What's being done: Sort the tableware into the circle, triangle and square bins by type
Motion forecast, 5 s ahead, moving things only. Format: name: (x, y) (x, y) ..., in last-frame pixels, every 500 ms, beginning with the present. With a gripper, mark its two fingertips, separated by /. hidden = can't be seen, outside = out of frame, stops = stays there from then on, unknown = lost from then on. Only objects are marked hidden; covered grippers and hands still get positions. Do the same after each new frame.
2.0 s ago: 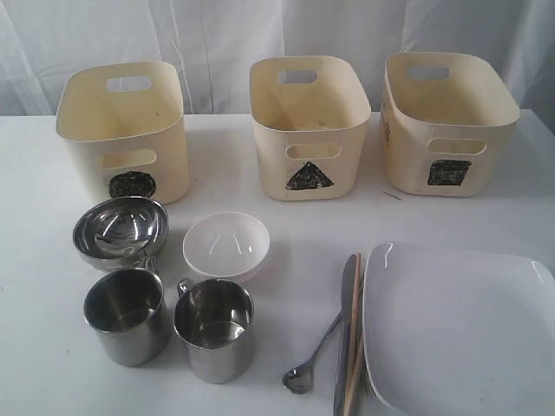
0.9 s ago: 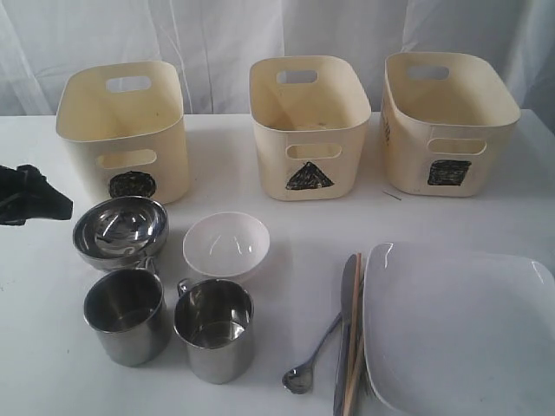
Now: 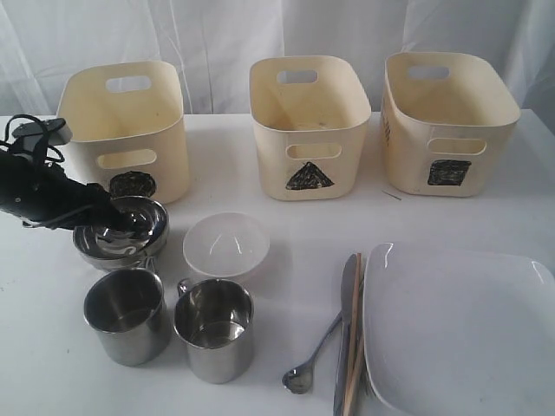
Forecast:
steel bowl: (121, 232) (123, 235) (115, 182) (100, 99) (117, 99) (123, 142) (124, 150) stops
robot's left gripper: (81, 227)/(124, 223) (99, 242)/(109, 241) (91, 185)/(101, 185) (57, 70)/(69, 71) (93, 97)/(103, 98) (94, 108)/(117, 109) (75, 98)/(92, 99) (42, 251)/(76, 247) (80, 274)/(122, 279) (86, 299)/(126, 304) (104, 306)/(111, 305)

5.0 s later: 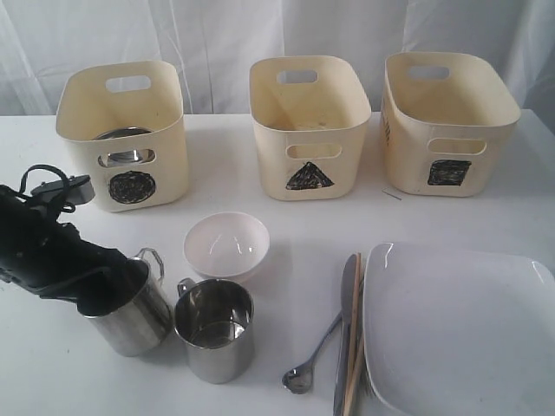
steel mug: (125, 304) (131, 184) (95, 81) (113, 110) (120, 136) stops
robot's left gripper: (104, 306)/(111, 305) (106, 188)/(113, 188) (72, 77)/(79, 78) (95, 107)/(102, 108) (86, 126)/(113, 133) (51, 73)/(84, 79) (28, 39)/(63, 41) (73, 155)/(104, 159) (146, 211)/(174, 225) (173, 267)/(207, 292) (168, 294)/(200, 319)

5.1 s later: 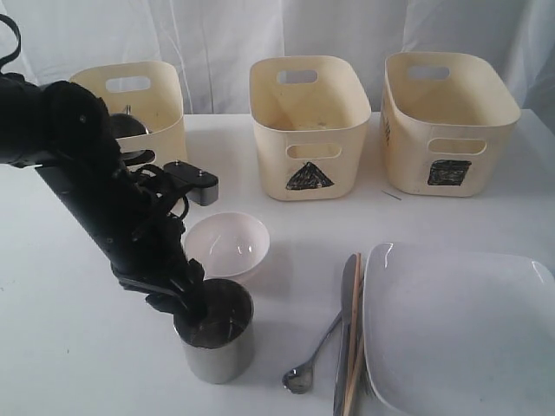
steel mug: (214, 330) (205, 338) (170, 328) (116, 184) (76, 76) (80, 75) (89, 90) hidden hidden hidden (143, 117)
robot's left gripper: (169, 296)/(201, 321) (168, 311)/(202, 335) (156, 341)/(161, 345) (91, 133)/(97, 139) (46, 32)/(53, 35) (68, 64)/(74, 67) (51, 60)/(80, 73) (145, 88)/(173, 102) (163, 187)/(200, 205) (175, 222)/(216, 233) (185, 250)/(214, 257)

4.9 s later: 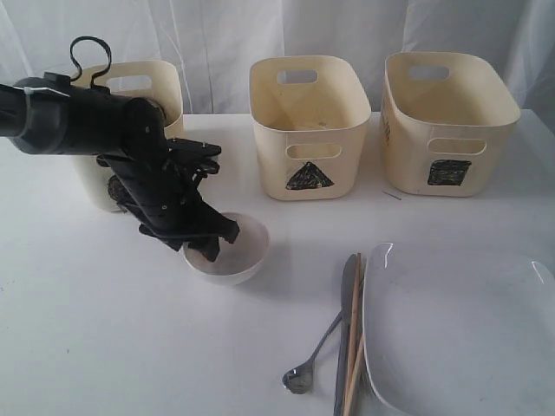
white bowl: (226, 248) (212, 238) (121, 77) (84, 52) (96, 74) (107, 95) (108, 99) (106, 98) hidden (106, 98) (106, 98)
robot's left gripper: (179, 246)/(218, 255) (185, 225)/(191, 227) (85, 45)/(93, 48) (62, 39)/(69, 42) (69, 51)/(76, 54) (67, 71)/(91, 82) (45, 61)/(74, 70) (126, 87)/(157, 101) (220, 227)/(252, 253) (286, 303)/(317, 335) (295, 308)/(326, 340)

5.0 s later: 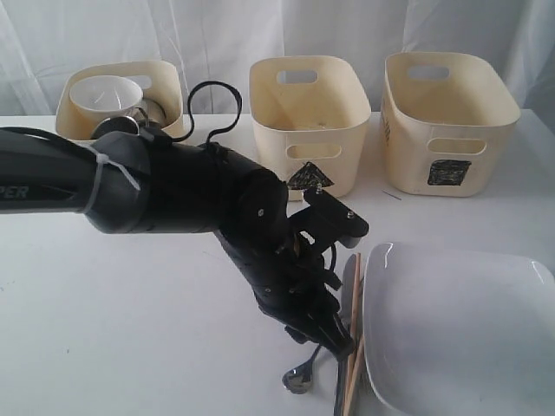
steel spoon: (323, 340) (323, 340) (323, 340) (314, 334) (291, 319) (279, 261) (284, 174) (330, 85) (326, 123) (310, 150) hidden
steel knife: (344, 336) (344, 336) (344, 336) (338, 337) (324, 340) (307, 340) (293, 340) stops
wooden chopstick: (353, 336) (353, 336) (353, 336) (348, 337) (337, 339) (326, 339) (316, 338) stops
wooden chopstick: (360, 354) (360, 354) (360, 354) (359, 353) (358, 350) (354, 343) (350, 335) stops
steel fork: (364, 348) (364, 348) (364, 348) (360, 343) (350, 331) (343, 322) (338, 316) stops
white square plate: (464, 331) (464, 331) (464, 331) (467, 332) (475, 335) stops
cream bin with triangle mark: (310, 128) (310, 128) (310, 128) (310, 128) (310, 128) (310, 128) (310, 128) (310, 128) (310, 128) (310, 129) (300, 159)
robot's left gripper: (295, 308)/(326, 340) (302, 326)/(332, 359) (303, 330)/(333, 363) (304, 332)/(333, 365) (295, 346)/(300, 353) (243, 269)/(249, 274) (273, 176)/(279, 181) (323, 92)/(328, 97) (308, 90)/(316, 98) (284, 106)/(303, 117) (304, 175)/(325, 187)

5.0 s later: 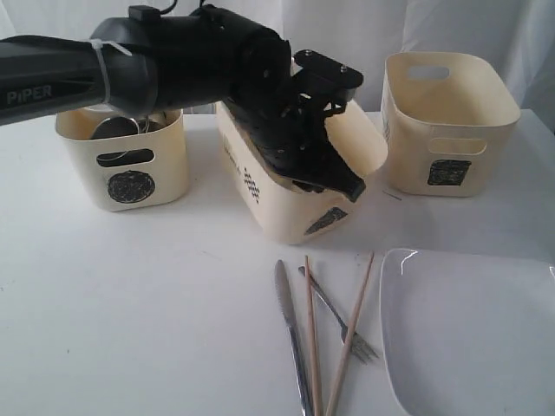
steel knife: (293, 340) (292, 340) (292, 341) (292, 341) (292, 341) (292, 341) (292, 341) (292, 341) (292, 341) (292, 341) (238, 340)
wooden chopstick: (313, 338) (317, 361) (317, 364) (317, 364) (317, 364) (317, 364) (317, 364) (317, 364) (317, 364) (317, 364) (283, 361)
cream bin with triangle mark: (300, 159) (282, 176) stops
robot's left gripper: (304, 175)/(325, 187) (285, 152)/(305, 165) (298, 129)/(320, 141) (355, 198)/(380, 218) (344, 261)/(371, 286) (319, 323)/(346, 345) (289, 282)/(317, 296) (303, 307)/(330, 318) (304, 321)/(331, 332) (306, 334)/(333, 344) (290, 333)/(299, 337)

